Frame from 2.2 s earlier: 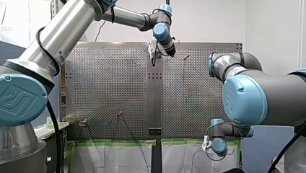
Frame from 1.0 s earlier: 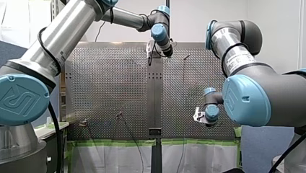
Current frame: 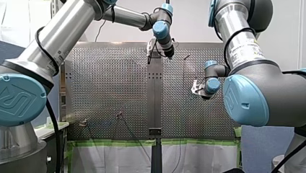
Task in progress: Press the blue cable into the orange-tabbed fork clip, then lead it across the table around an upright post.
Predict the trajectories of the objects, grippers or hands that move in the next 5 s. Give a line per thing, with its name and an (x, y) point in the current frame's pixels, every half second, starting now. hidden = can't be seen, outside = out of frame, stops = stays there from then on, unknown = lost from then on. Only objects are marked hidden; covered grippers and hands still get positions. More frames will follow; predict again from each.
blue cable: (148, 143) (151, 140) (154, 137) (156, 132) (158, 125) (158, 121) (158, 118) (159, 115) stops
robot's left gripper: (171, 54) (177, 51) (178, 51) (177, 52) (176, 52) (179, 51) (180, 44) (172, 44) (178, 45) (185, 40) (191, 35)
robot's right gripper: (205, 96) (206, 84) (209, 79) (208, 64) (207, 48) (206, 34) (206, 22) (208, 30) stops

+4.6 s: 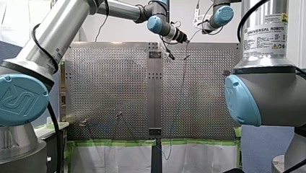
blue cable: (159, 115) (160, 115) (159, 115) (159, 115) (158, 114) (157, 113) (154, 112) (151, 110) (151, 111) (152, 114) (152, 114)
robot's left gripper: (186, 39) (191, 35) (189, 40) (189, 38) (187, 40) (185, 43) (180, 41) (175, 42) (175, 40) (177, 47) (177, 55)
robot's right gripper: (206, 28) (207, 29) (208, 28) (206, 27) (205, 27) (205, 27) (205, 28) (205, 28) (206, 34) (206, 40) (208, 49)

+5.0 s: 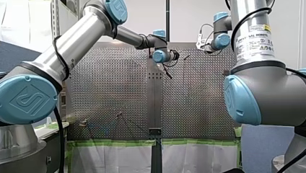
blue cable: (152, 114) (152, 114) (153, 115) (153, 111) (154, 108) (154, 105) (154, 102) (155, 95) stops
robot's left gripper: (177, 55) (176, 61) (177, 65) (176, 65) (175, 66) (173, 67) (172, 69) (172, 69) (171, 69) (170, 70) (169, 74)
robot's right gripper: (208, 49) (209, 57) (209, 67) (209, 84) (210, 94) (212, 104) (215, 111) (218, 123) (221, 132) (222, 135) (223, 137)

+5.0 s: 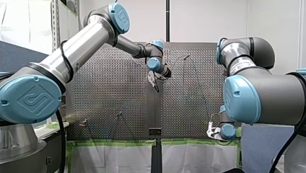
robot's left gripper: (169, 74) (168, 77) (164, 81) (163, 76) (168, 63) (175, 57) (176, 53) (177, 51) (172, 52) (170, 54) (165, 49)

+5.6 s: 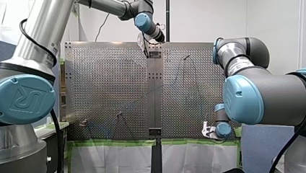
robot's left gripper: (162, 38) (159, 30) (159, 40) (160, 61) (156, 68) (154, 75) (150, 81) (147, 87) (143, 92) stops

